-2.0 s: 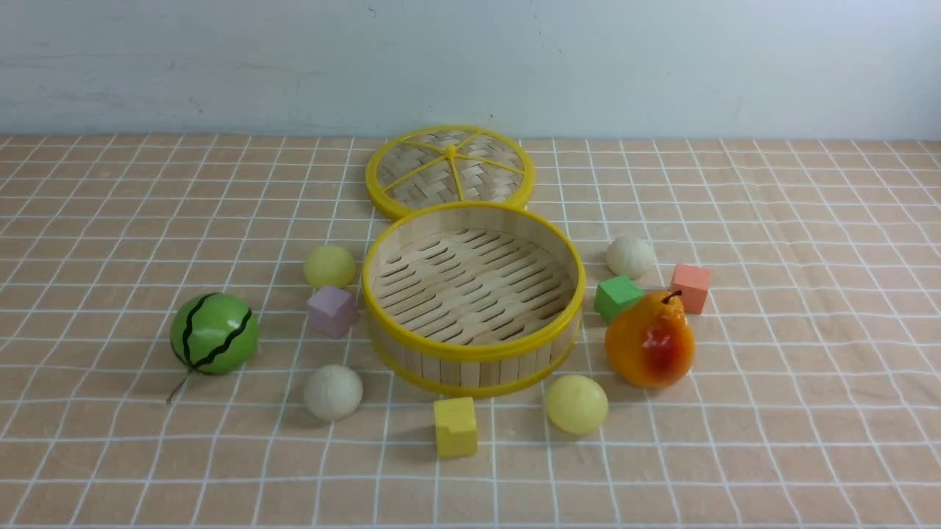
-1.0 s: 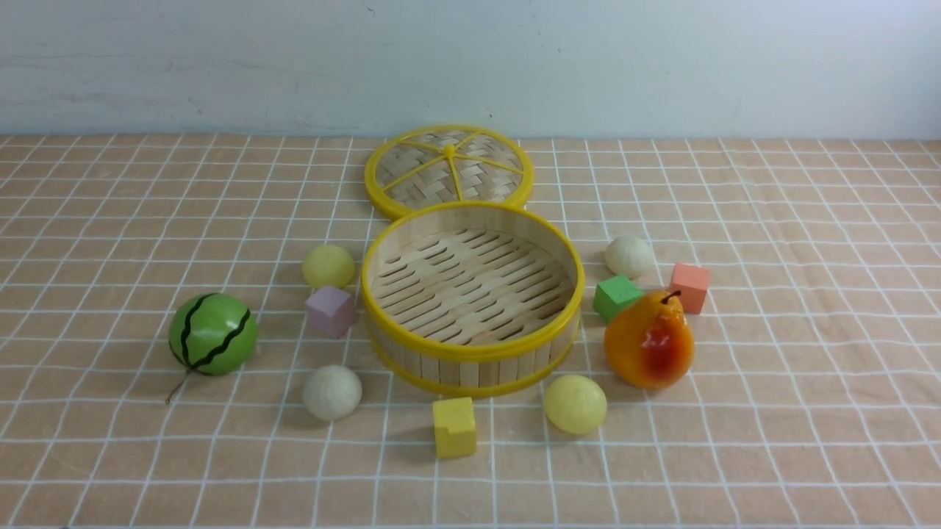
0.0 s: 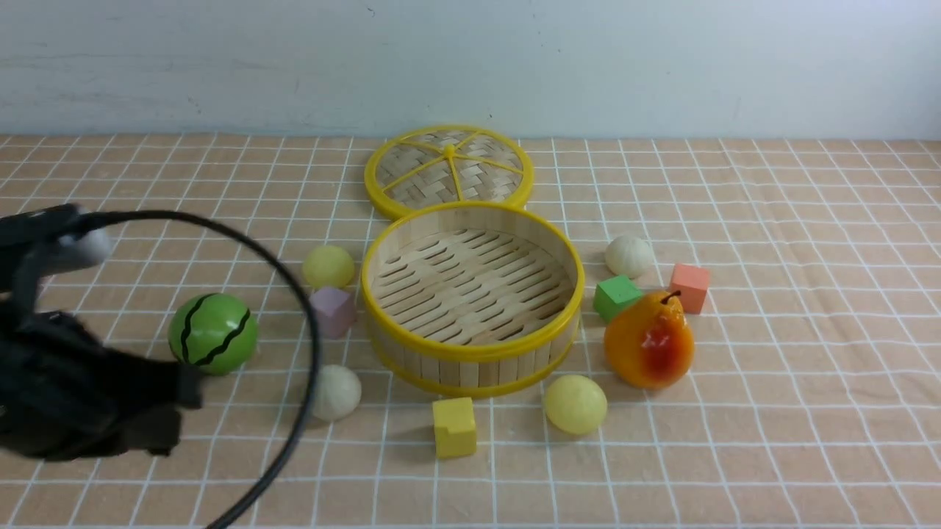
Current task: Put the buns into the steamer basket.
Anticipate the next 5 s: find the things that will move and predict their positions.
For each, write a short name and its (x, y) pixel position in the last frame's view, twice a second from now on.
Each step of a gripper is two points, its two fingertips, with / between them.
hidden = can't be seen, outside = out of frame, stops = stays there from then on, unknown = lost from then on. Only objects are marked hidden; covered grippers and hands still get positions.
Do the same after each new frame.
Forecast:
white bun: (332, 392) (332, 392) (332, 392) (332, 392) (338, 342) (406, 321) (434, 313) stops
yellow bun: (329, 269) (329, 269) (329, 269) (329, 269) hidden (329, 269) (329, 269) (329, 269) (329, 269) (326, 266) (426, 222)
robot's left gripper: (174, 424)/(174, 424) (317, 391)/(317, 391) (304, 351)/(338, 355) (320, 370)/(352, 376) (337, 338)/(338, 338) (433, 299)/(440, 301) (354, 207)/(407, 220) (309, 238)/(346, 244) (316, 245)/(351, 254) (327, 249)/(327, 249) (426, 195)/(426, 195)

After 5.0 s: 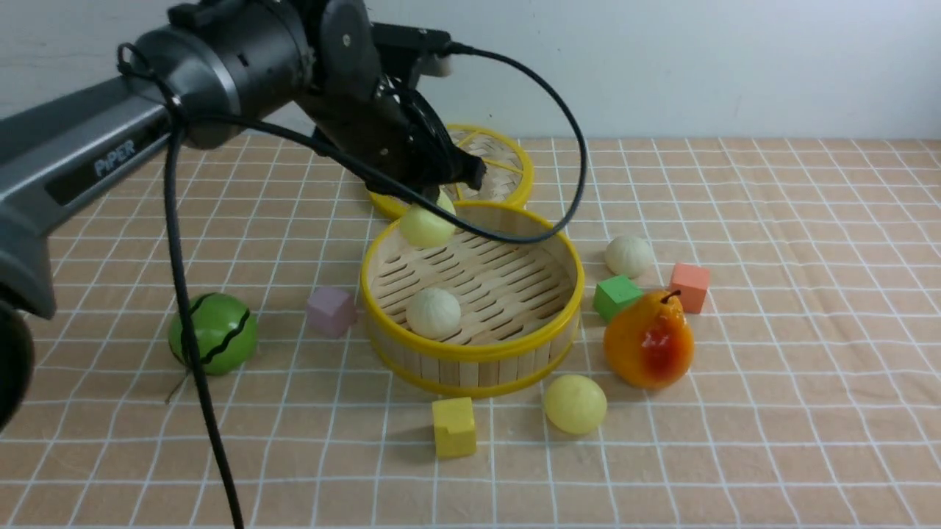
yellow bun: (426, 222) (425, 263) stops
robot's left gripper: (426, 195)/(426, 195) (423, 229)/(462, 239) (331, 73)/(331, 73) (105, 361)/(105, 361) (77, 466)/(77, 466) outside stops
robot's right gripper: outside outside outside outside outside outside outside (819, 451)/(822, 450) (585, 391)/(617, 377) (550, 396)/(584, 383) (564, 399)/(570, 396)

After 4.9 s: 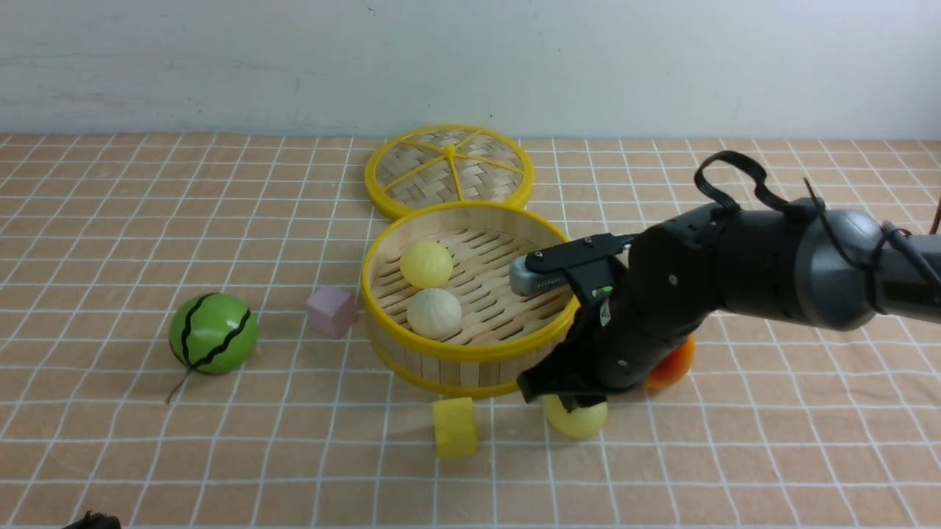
yellow bun: (575, 408) (572, 339) (549, 329) (526, 318) (512, 312) stops
white bun: hidden hidden hidden hidden (629, 256) (628, 256) (628, 254) (605, 217) (559, 215) (507, 251) (487, 266)
robot's right gripper: (558, 400)/(573, 394) (573, 325)/(575, 325) (512, 292)/(521, 287) (552, 229)/(601, 212) (618, 246)/(655, 241) (619, 244)/(652, 240) (627, 242)/(641, 241) (643, 186)/(646, 186) (499, 215)/(503, 215) (477, 232)/(522, 223) (759, 143)/(764, 142)

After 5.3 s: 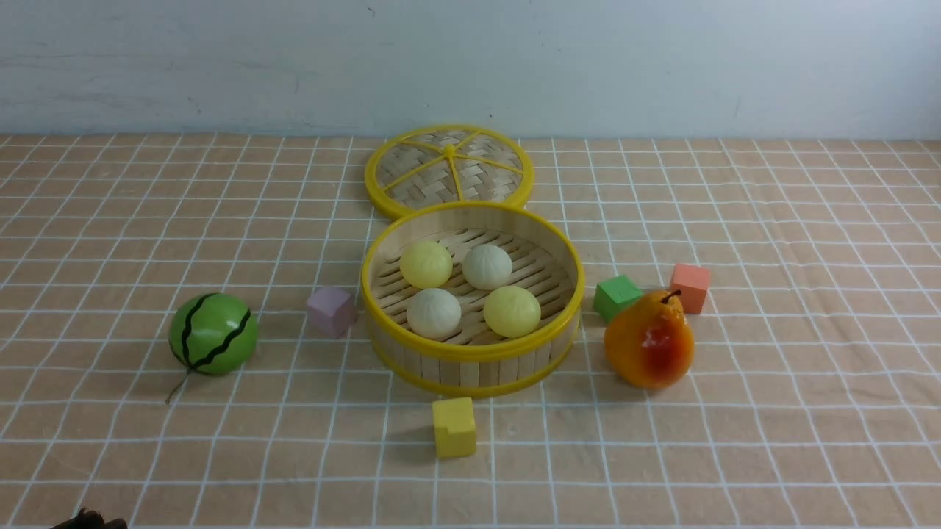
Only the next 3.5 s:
robot's left gripper: outside outside outside outside outside (56, 510)/(89, 520) outside outside

